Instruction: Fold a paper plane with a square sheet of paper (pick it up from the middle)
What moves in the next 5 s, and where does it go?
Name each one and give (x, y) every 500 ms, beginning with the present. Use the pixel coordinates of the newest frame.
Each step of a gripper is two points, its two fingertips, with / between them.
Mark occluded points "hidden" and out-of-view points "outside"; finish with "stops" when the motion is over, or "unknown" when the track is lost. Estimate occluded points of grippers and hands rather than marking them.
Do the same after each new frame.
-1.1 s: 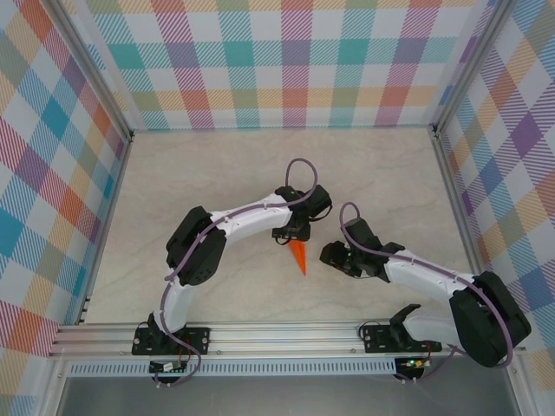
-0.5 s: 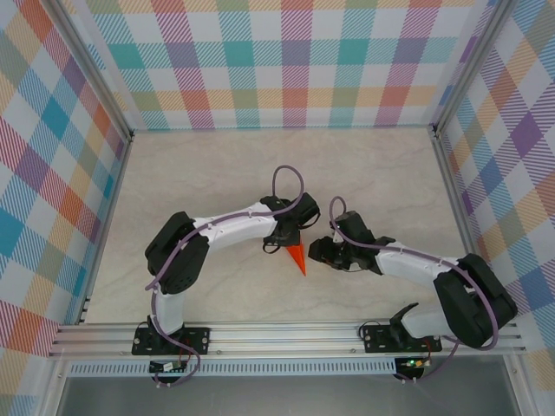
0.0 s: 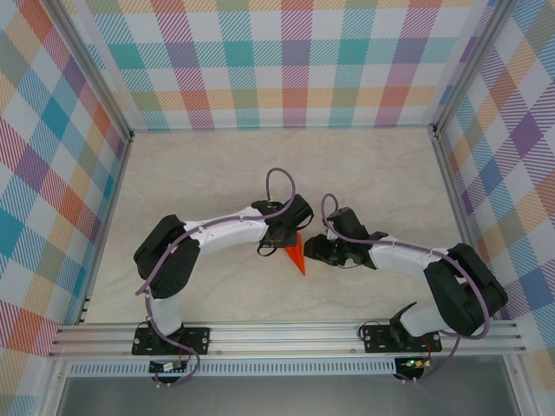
orange paper plane: (292, 241) (291, 241) (291, 241) (290, 241) (288, 242) (288, 242) (287, 242) (291, 241) (293, 235) (295, 228) (297, 222)
robot's left gripper: (279, 238)/(279, 238) (272, 239)/(278, 238) (271, 240)/(279, 238) (273, 239)/(276, 238) (273, 241)/(273, 241) (272, 242)/(273, 242) (271, 243)/(272, 243) (268, 242)/(273, 241) (248, 234)/(258, 231) (239, 238)/(249, 235) (238, 240)/(248, 237)
robot's right gripper: (304, 253)/(313, 256) (304, 252)/(314, 255) (303, 251)/(315, 254) (294, 249)/(307, 250) (287, 248)/(299, 248) (286, 252)/(297, 251) (287, 254)/(295, 252) (292, 252)/(294, 251) (298, 234)/(300, 233) stops

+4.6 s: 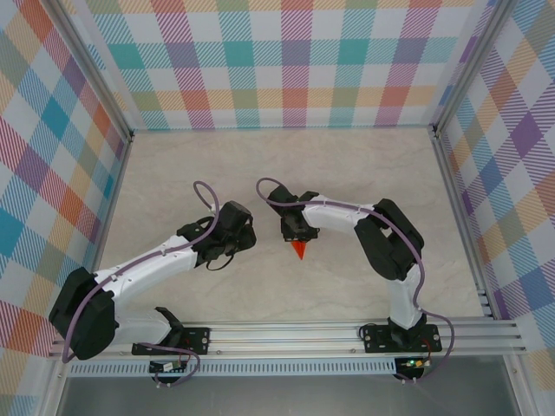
robot's left gripper: (239, 238)/(249, 235) (238, 240)/(248, 237) (237, 239)/(247, 236) (233, 239)/(245, 235) (224, 236)/(244, 231) (197, 232)/(229, 223) (168, 230)/(202, 219) (156, 221)/(187, 211) (168, 210)/(199, 205) (175, 209)/(204, 206) (176, 209)/(205, 206)
robot's right gripper: (296, 235)/(301, 235) (299, 230)/(303, 230) (297, 227)/(303, 227) (294, 226)/(305, 226) (301, 208)/(322, 208) (366, 204)/(401, 209) (375, 218)/(407, 221) (368, 204)/(398, 205) stops

